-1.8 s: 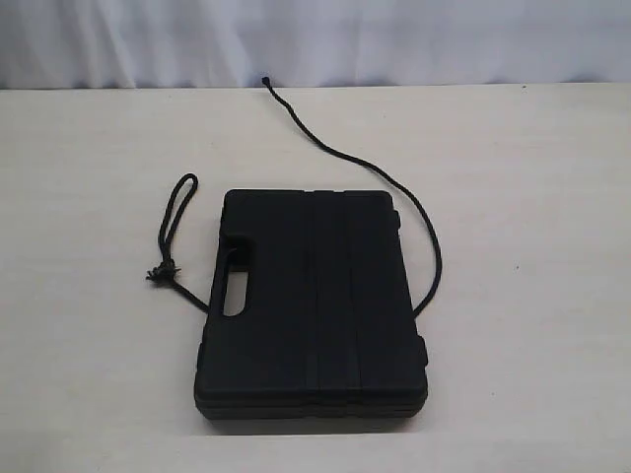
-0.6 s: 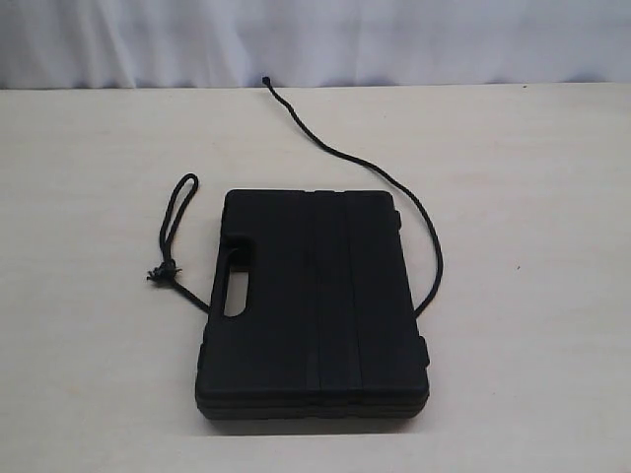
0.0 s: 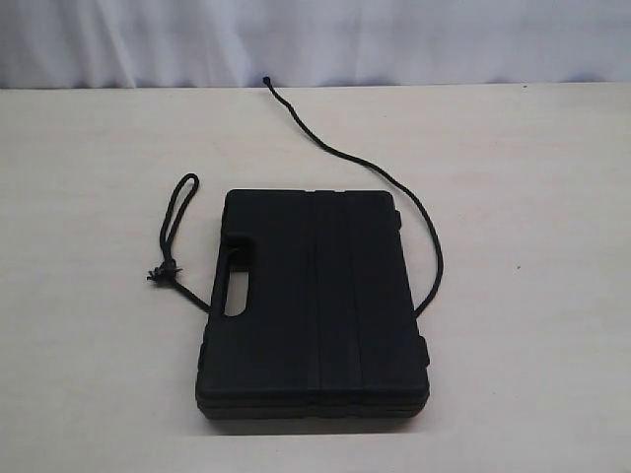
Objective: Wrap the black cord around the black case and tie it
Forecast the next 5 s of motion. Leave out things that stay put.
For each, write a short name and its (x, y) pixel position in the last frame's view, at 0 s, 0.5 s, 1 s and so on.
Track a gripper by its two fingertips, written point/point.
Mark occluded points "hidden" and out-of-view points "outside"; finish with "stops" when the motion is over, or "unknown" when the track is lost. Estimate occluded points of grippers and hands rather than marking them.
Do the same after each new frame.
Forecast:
black plastic case: (312, 302) (312, 302) (312, 302) (312, 302) (315, 296) (316, 288) (311, 281) (314, 280) (317, 278) (318, 277) (327, 271)
robot's left gripper: outside (62, 163)/(62, 163) (154, 250)/(169, 251) (200, 301)/(232, 294) (236, 292)/(253, 287) (248, 230)/(264, 223) (254, 219)/(270, 211) (264, 214)/(280, 203) (266, 212)/(282, 201) (265, 211)/(281, 200) (266, 207)/(281, 194)
robot's right gripper: outside (513, 179)/(518, 179) (352, 283)/(362, 278) (348, 298)/(379, 280) (352, 302)/(383, 283) (402, 232)/(433, 206) (411, 366)/(443, 327) (386, 351)/(418, 244) (271, 388)/(329, 291) (233, 364)/(293, 293) (251, 336)/(302, 276)

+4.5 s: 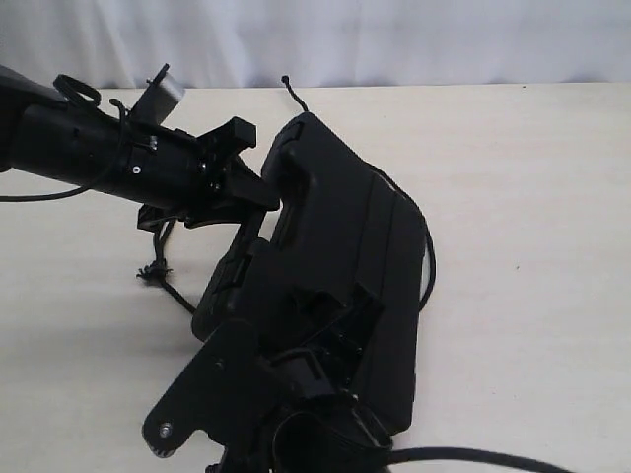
black plastic case: (318, 277) (327, 271) (335, 266) (340, 259) (330, 251) (320, 243) (318, 241) (318, 241) (326, 233) stops
robot's left gripper: (265, 211)/(281, 200) (266, 207)/(281, 194) (265, 208)/(286, 189) (221, 153)/(243, 132) (110, 237)/(139, 246) (141, 249)/(173, 251) (135, 255)/(168, 254) (167, 266)/(169, 266) (171, 229)/(171, 229) (149, 276)/(175, 282) (128, 250)/(158, 262)
robot's right gripper: (233, 364)/(293, 293) (251, 336)/(302, 276) (262, 332)/(310, 278) (282, 321)/(340, 268) (275, 311)/(337, 265) (275, 308)/(336, 262) (275, 308)/(336, 263) (276, 309)/(337, 263) (298, 293)/(356, 256) stops

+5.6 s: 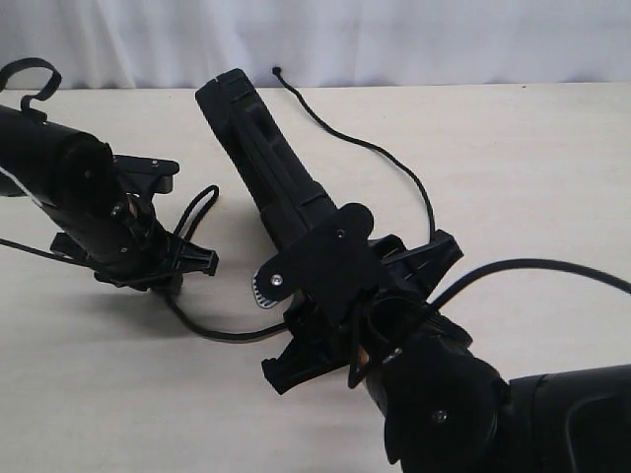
black plastic case: (317, 234) (315, 234) (330, 223) (344, 225) (350, 219) (350, 219) (337, 219) (324, 220) (311, 221) (298, 226) (296, 223)
black cord: (298, 231) (298, 231) (299, 219) (299, 199) (265, 200) (286, 227) (299, 222) (312, 218) (325, 214) (329, 211) (328, 209)
robot's left gripper: (150, 283)/(181, 287) (160, 284)/(190, 287) (166, 253)/(178, 255) (147, 221)/(160, 225) (87, 243)/(100, 251) (142, 285)/(151, 298) (185, 269)/(194, 280) (247, 256)/(256, 265) (256, 227)/(265, 237) (254, 211)/(263, 221) (252, 207)/(261, 216)
robot's right gripper: (298, 296)/(352, 256) (297, 296)/(352, 256) (323, 291)/(378, 257) (347, 305)/(402, 270) (351, 300)/(408, 270) (351, 300)/(408, 270) (350, 299)/(407, 269) (342, 308)/(394, 269) (360, 339)/(424, 293) (330, 369)/(405, 318) (358, 234)/(432, 208)

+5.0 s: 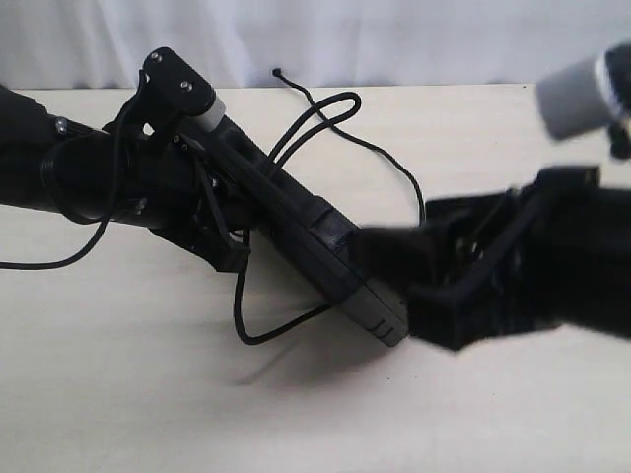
black plastic case: (296, 223) (296, 223) (296, 223) (296, 223) (299, 220) (304, 217) (276, 280) (261, 311) stops
black cord: (328, 209) (328, 208) (328, 208) (327, 208) (325, 207) (324, 204) (312, 214) (307, 219) (307, 223) (311, 227) (312, 228)
robot's left gripper: (252, 207)/(261, 216) (251, 204)/(260, 213) (251, 203)/(260, 213) (251, 203)/(260, 213) (250, 202)/(260, 212) (243, 182)/(259, 198) (204, 179)/(236, 228) (240, 204)/(272, 244) (253, 212)/(261, 221) (266, 221)/(274, 231) (268, 224)/(275, 234)
robot's right gripper: (358, 234)/(432, 208) (350, 124)/(405, 121) (317, 111)/(363, 134) (298, 111)/(343, 136) (286, 111)/(316, 128) (296, 123)/(300, 125) (291, 108)/(295, 111) (289, 113)/(293, 114) (285, 137)/(289, 137) (297, 149)/(325, 152) (344, 159)/(381, 149)

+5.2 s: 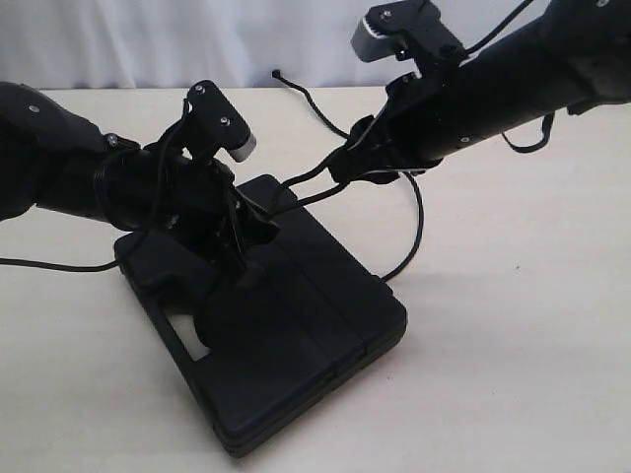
black cord: (312, 228) (311, 228) (311, 229) (311, 229) (311, 229) (321, 232) (339, 241) (349, 250) (349, 250) stops
robot's right gripper: (329, 171)/(356, 158) (329, 181)/(340, 177) (314, 193)/(319, 191) (334, 145)/(377, 135) (388, 140)/(422, 130) (388, 164)/(399, 160) (464, 252)/(468, 250) (405, 178)/(433, 163) (360, 194)/(376, 184) (398, 174)/(401, 173) (398, 192)/(419, 181)

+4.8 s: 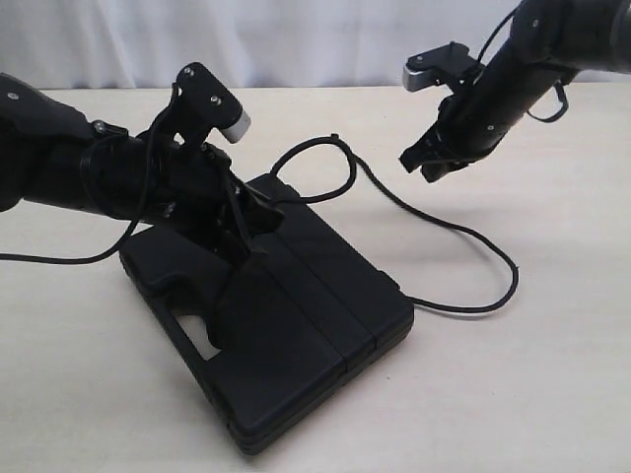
black cord: (353, 247) (354, 248) (356, 253) (357, 259) (335, 258) (332, 259) (331, 249) (336, 249) (330, 255) (328, 253) (329, 248)
robot's left gripper: (273, 213)/(281, 222) (279, 221)/(287, 230) (276, 216)/(284, 225) (282, 227)/(291, 233) (237, 230)/(244, 232) (244, 229)/(251, 229) (247, 232)/(253, 232) (256, 230)/(262, 230) (248, 223)/(252, 219) (248, 224)/(252, 219) (247, 216)/(251, 211)
robot's right gripper: (426, 180)/(430, 178) (372, 196)/(396, 183) (398, 192)/(401, 191) (396, 238)/(398, 235) (364, 253)/(365, 250) (358, 246)/(359, 242) (370, 227)/(371, 223) (375, 247)/(376, 243) (375, 261)/(376, 258) (362, 242)/(362, 239) (356, 246)/(357, 243)

